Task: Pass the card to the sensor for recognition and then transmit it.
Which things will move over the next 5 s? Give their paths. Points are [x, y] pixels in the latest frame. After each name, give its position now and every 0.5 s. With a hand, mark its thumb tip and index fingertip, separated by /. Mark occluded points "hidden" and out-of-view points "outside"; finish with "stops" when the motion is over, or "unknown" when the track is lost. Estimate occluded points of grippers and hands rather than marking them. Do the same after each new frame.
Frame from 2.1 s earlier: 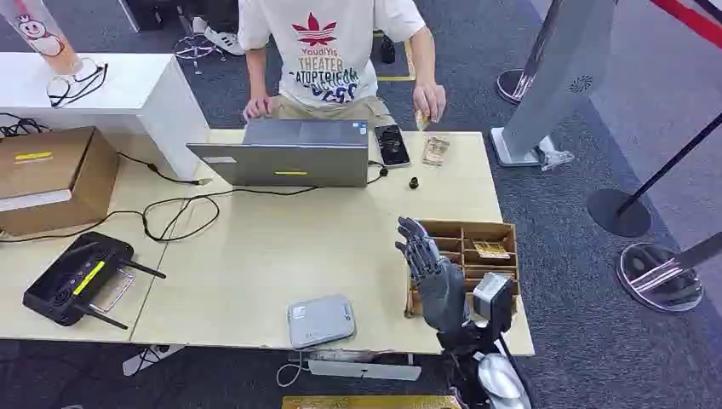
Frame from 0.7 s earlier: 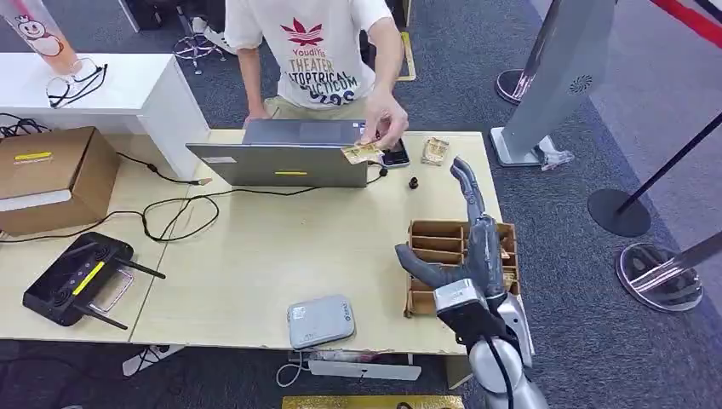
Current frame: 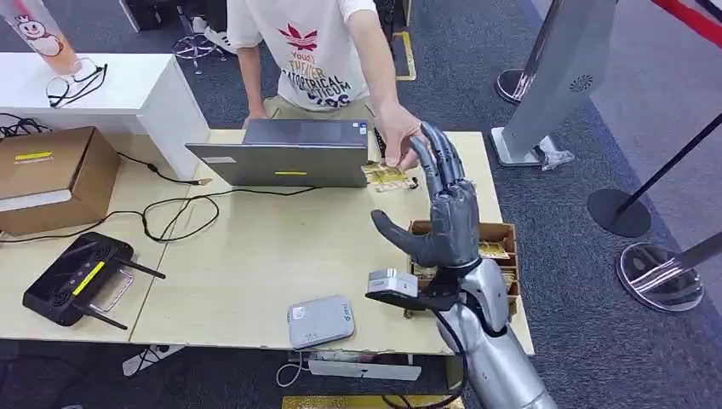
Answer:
yellow printed card: [386, 176] [374, 185] [377, 187] [376, 190] [373, 192] [370, 194] [369, 194] [367, 197] [359, 207] [342, 228] [323, 253]
grey robot hand: [376, 214]/[413, 140] [374, 213]/[400, 141] [378, 205]/[380, 176] [375, 201]/[374, 185] [370, 197]/[371, 184] [367, 194]/[369, 183] [366, 195]/[369, 183] [364, 197]/[368, 184] [356, 206]/[360, 193] [340, 227]/[341, 214] [322, 253]/[321, 239]
human hand on the right: [391, 162]/[402, 167] [385, 168]/[393, 175] [387, 171]/[399, 171] [383, 157]/[393, 158] [376, 138]/[384, 143] [371, 123]/[377, 131] stops

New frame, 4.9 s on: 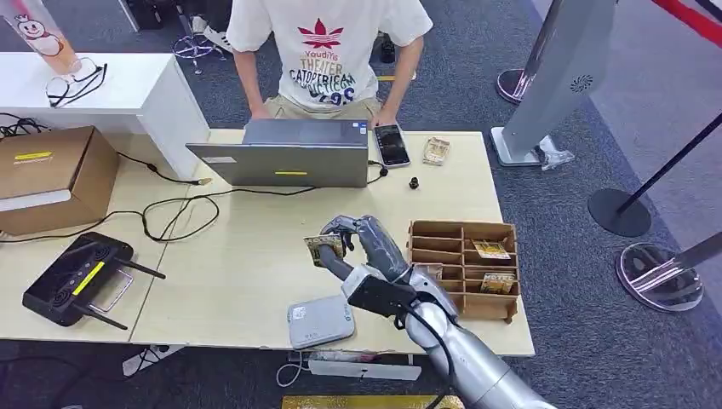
yellow printed card: [325, 250] [319, 265] [315, 281] [309, 298] [305, 309] [299, 315] [294, 316] [300, 315] [306, 311] [313, 307] [319, 307]
grey robot hand: [324, 251]/[323, 236] [318, 265]/[317, 250] [314, 281]/[313, 266] [309, 298]/[307, 282] [304, 309]/[303, 293] [299, 315]/[298, 299] [294, 316]/[293, 300] [300, 315]/[299, 299] [306, 311]/[305, 295] [313, 307]/[312, 291] [319, 307]/[318, 291]

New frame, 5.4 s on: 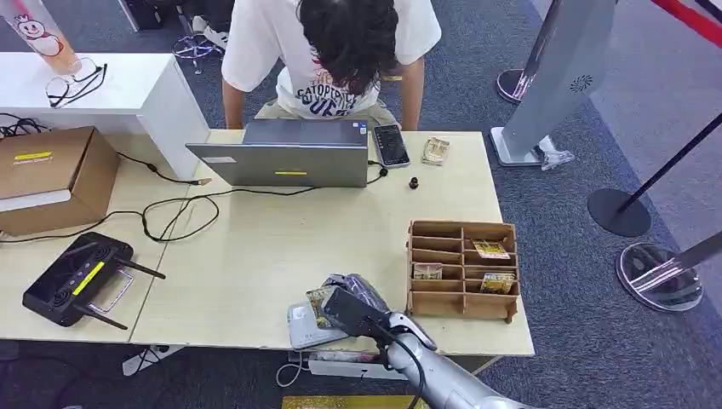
yellow printed card: [324, 306] [328, 299] [329, 300] [329, 306] [328, 308] [327, 306] [327, 293] [329, 280] [333, 272] stops
grey robot hand: [324, 306]/[323, 290] [327, 303]/[327, 286] [327, 305]/[329, 287] [325, 311]/[328, 293] [324, 313]/[325, 295] [323, 310]/[324, 292] [323, 297]/[327, 280] [326, 284]/[332, 268] [329, 275]/[335, 260] [331, 272]/[337, 259] [332, 274]/[341, 261]

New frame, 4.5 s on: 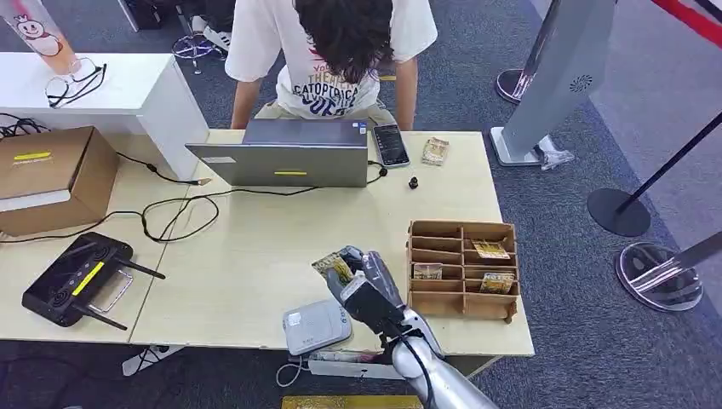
yellow printed card: [335, 272] [337, 276] [339, 279] [343, 270] [348, 258] [351, 241] [347, 206] [343, 170] [340, 138] [342, 124] [343, 109]
grey robot hand: [331, 272]/[337, 259] [332, 274]/[341, 261] [334, 276]/[344, 264] [338, 267]/[350, 254] [343, 254]/[355, 241] [347, 237]/[359, 223] [342, 201]/[356, 187] [338, 165]/[352, 151] [334, 134]/[350, 119] [334, 118]/[350, 105] [335, 103]/[351, 91]

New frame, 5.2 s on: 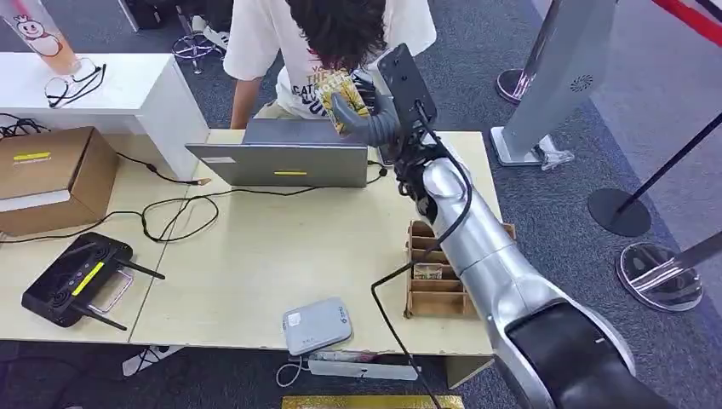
yellow printed card: [344, 103] [344, 102] [350, 105] [356, 112] [364, 121] [372, 128] [379, 128] [384, 124] [385, 123] [368, 70] [441, 132]
grey robot hand: [335, 97]/[351, 86] [336, 96]/[352, 85] [343, 101]/[358, 88] [350, 108]/[364, 95] [359, 117]/[372, 105] [367, 127]/[380, 113] [374, 129]/[386, 116] [378, 130]/[389, 116] [378, 130]/[389, 114] [363, 144]/[380, 95] [362, 145]/[379, 94]
human hand on the right: outside outside outside outside outside outside outside [373, 113]/[381, 120] [373, 112]/[382, 120] [372, 61]/[367, 56] [438, 122]/[447, 126]

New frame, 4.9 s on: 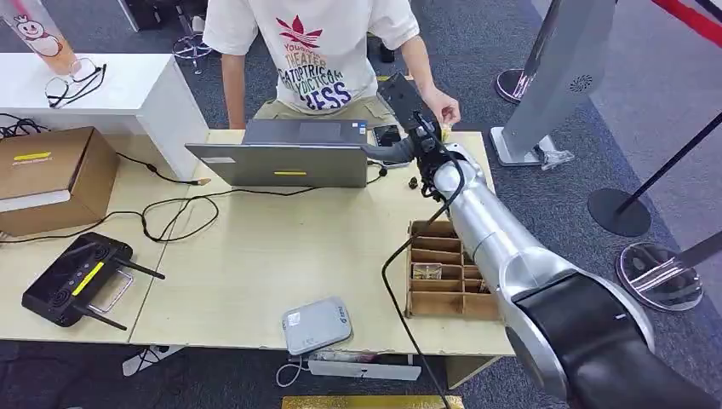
yellow printed card: [441, 130] [440, 140] hidden [435, 150] stops
grey robot hand: [362, 147]/[379, 96] [360, 139]/[379, 88] [362, 113]/[389, 50] [383, 116]/[416, 43] [413, 153]/[451, 73] [441, 207]/[484, 130] [457, 252]/[501, 180] [465, 256]/[504, 190] [469, 245]/[484, 208] [469, 254]/[485, 214] [473, 262]/[483, 234]

